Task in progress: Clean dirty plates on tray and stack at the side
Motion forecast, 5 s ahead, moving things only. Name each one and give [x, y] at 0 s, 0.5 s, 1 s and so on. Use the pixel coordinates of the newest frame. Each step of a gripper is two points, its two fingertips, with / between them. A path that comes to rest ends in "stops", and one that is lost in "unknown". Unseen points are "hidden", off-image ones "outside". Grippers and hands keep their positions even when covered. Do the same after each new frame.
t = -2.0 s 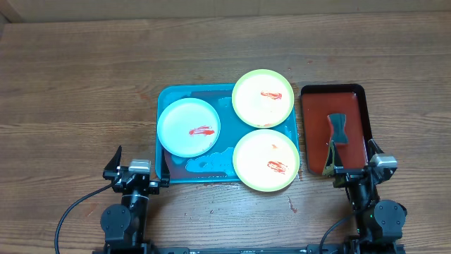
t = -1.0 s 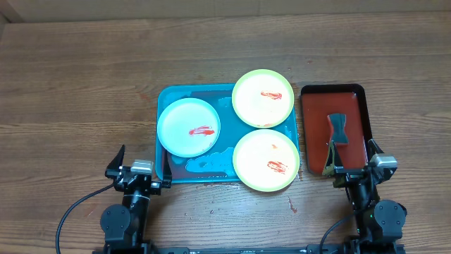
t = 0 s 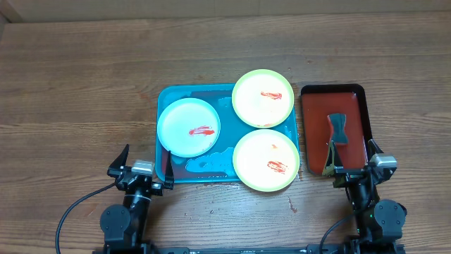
light blue plate: [189, 128] [189, 128] [189, 128] [189, 128] [189, 128] [189, 128] [189, 128] [190, 129] [191, 133] [193, 136] [199, 135]
robot's left gripper: [129, 146]/[167, 151] [118, 117]/[160, 125] [138, 89]/[174, 96] [145, 102]/[176, 101] [135, 117]/[162, 111] [146, 115]/[166, 114] [162, 101]/[178, 106] [163, 104]/[177, 110] [163, 117]/[176, 121] [162, 133]/[176, 132] [168, 138]/[173, 137]
robot's right gripper: [332, 141]/[368, 142] [345, 130]/[386, 131] [338, 102]/[378, 107] [317, 105]/[350, 110] [339, 105]/[370, 118] stops

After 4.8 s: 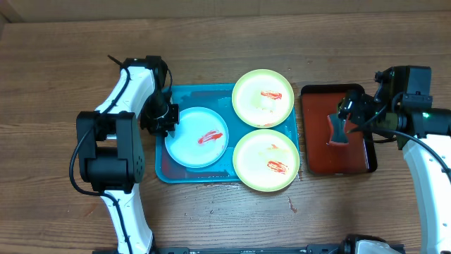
light blue plate: [197, 138] [202, 131] [202, 118] [202, 118] [202, 119] [202, 118] [202, 117] [201, 119] stops
green and orange sponge: [338, 129] [338, 129] [338, 129] [338, 129] [338, 129] [338, 130] [340, 129] [332, 107] [278, 101] [225, 104] [218, 118]
robot's left gripper: [166, 138]/[173, 137] [173, 132]/[173, 132] [173, 119]/[173, 119] stops
robot's right gripper: [338, 105]/[368, 119] [338, 106]/[367, 119] [336, 111]/[363, 124] [336, 114]/[354, 122] [336, 126]/[344, 129] [337, 128]/[340, 129] [341, 123]/[341, 123] [331, 103]/[331, 103] [279, 96]/[279, 96] [223, 100]/[223, 100] [219, 116]/[219, 116]

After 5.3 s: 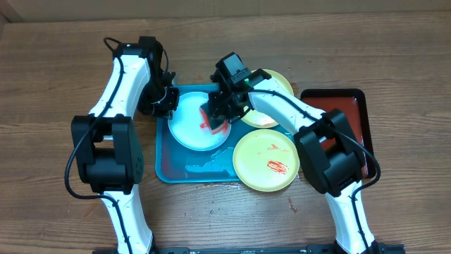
light blue plate: [199, 121] [201, 117] [202, 113] [203, 110] [202, 113] [200, 124] [201, 129] [207, 122] [212, 116] [216, 113] [220, 113]
yellow plate: [263, 99] [263, 98] [264, 97] [264, 97] [264, 97] [264, 97] [265, 97] [269, 94] [273, 91] [275, 89] [275, 88]
green and orange sponge: [214, 119] [216, 119] [218, 120] [219, 116] [216, 103] [202, 119] [202, 133] [206, 131] [211, 124] [219, 110] [223, 110]
robot's left gripper: [171, 118]/[171, 118] [173, 118]/[173, 118] [175, 117]/[175, 117] [173, 118]/[174, 118] [173, 120]/[173, 120] [170, 120]/[171, 120] [171, 118]/[171, 118] [171, 117]/[172, 117] [173, 116]/[173, 116] [170, 108]/[179, 106] [188, 100]/[199, 99]
robot's right gripper: [210, 116]/[210, 116] [193, 136]/[193, 136] [217, 128]/[217, 128] [221, 105]/[221, 105] [216, 98]/[216, 98] [197, 122]/[197, 122] [200, 134]/[200, 134] [186, 148]/[186, 148] [209, 125]/[209, 125] [216, 106]/[216, 106] [225, 105]/[225, 105]

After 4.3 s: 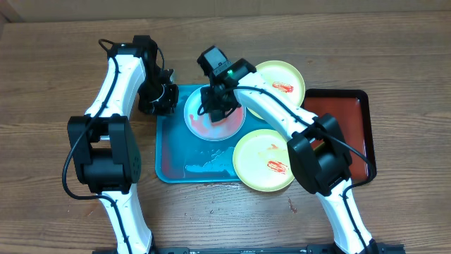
light blue plate: [215, 113] [219, 113] [223, 113] [214, 107] [196, 96] [191, 95] [189, 96] [186, 95] [183, 94] [190, 91] [183, 93]
green and orange sponge: [218, 110] [221, 110] [225, 109] [237, 101] [254, 87] [285, 80] [312, 75] [312, 76] stops
robot's left gripper: [174, 115]/[174, 115] [174, 96]/[188, 94] [198, 102]/[199, 102] [189, 105]/[189, 105] [167, 94]/[167, 94] [157, 83]/[158, 83] [161, 97]/[161, 97] [157, 101]/[157, 101] [150, 93]/[150, 93] [170, 84]/[170, 84] [151, 105]/[151, 105]
robot's right gripper: [214, 107]/[214, 107] [220, 107]/[220, 107] [226, 105]/[226, 105] [219, 103]/[219, 103] [251, 80]/[251, 80] [303, 72]/[303, 72] [314, 71]/[314, 71] [314, 72]/[314, 72] [314, 72]/[314, 72] stops

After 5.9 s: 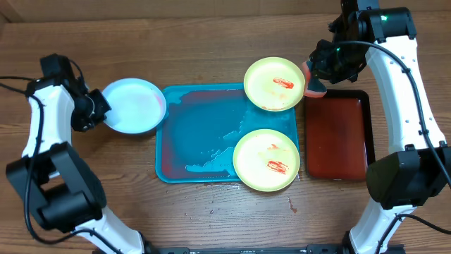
light blue plate: [133, 106] [128, 110] [122, 115] [118, 119] stops
yellow plate: [274, 84] [274, 84] [274, 84] [274, 84] [274, 84] [275, 84] [275, 84] [274, 84] [273, 85] [275, 91] [246, 98]
robot's left gripper: [104, 119]/[105, 119] [100, 123]/[100, 123] [92, 127]/[92, 127] [84, 133]/[93, 126] [139, 91]/[155, 85] [221, 83]/[239, 80] [241, 87]/[258, 85] [243, 94]/[257, 93] [243, 97]/[251, 96] [244, 96]/[248, 96] [228, 96]/[228, 96]

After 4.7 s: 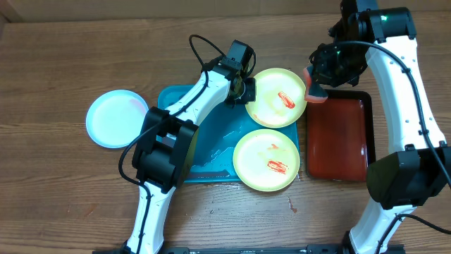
yellow plate: [276, 98] [226, 98] [207, 114] [208, 117] [207, 117] [211, 119] [218, 113] [222, 111] stops
green and orange sponge: [315, 85] [309, 81] [264, 90] [224, 110] [214, 115] [209, 131] [224, 122] [230, 118] [233, 116] [236, 113] [242, 108]
robot's left gripper: [246, 97]/[246, 97] [197, 97]/[197, 97] [177, 119]/[177, 119] [178, 116]/[178, 116] [178, 116]/[178, 116] [181, 115]/[181, 115] [183, 115]/[183, 115] [183, 110]/[193, 109] [195, 113]/[196, 112] stops
robot's right gripper: [316, 81]/[316, 81] [313, 77]/[313, 77] [255, 85]/[255, 85] [225, 113]/[225, 113] [213, 112]/[213, 112] [204, 131]/[204, 131] [226, 118]/[226, 118] [232, 111]/[232, 111] [233, 111]/[233, 111] [241, 107]/[241, 107] [245, 103]/[245, 103]

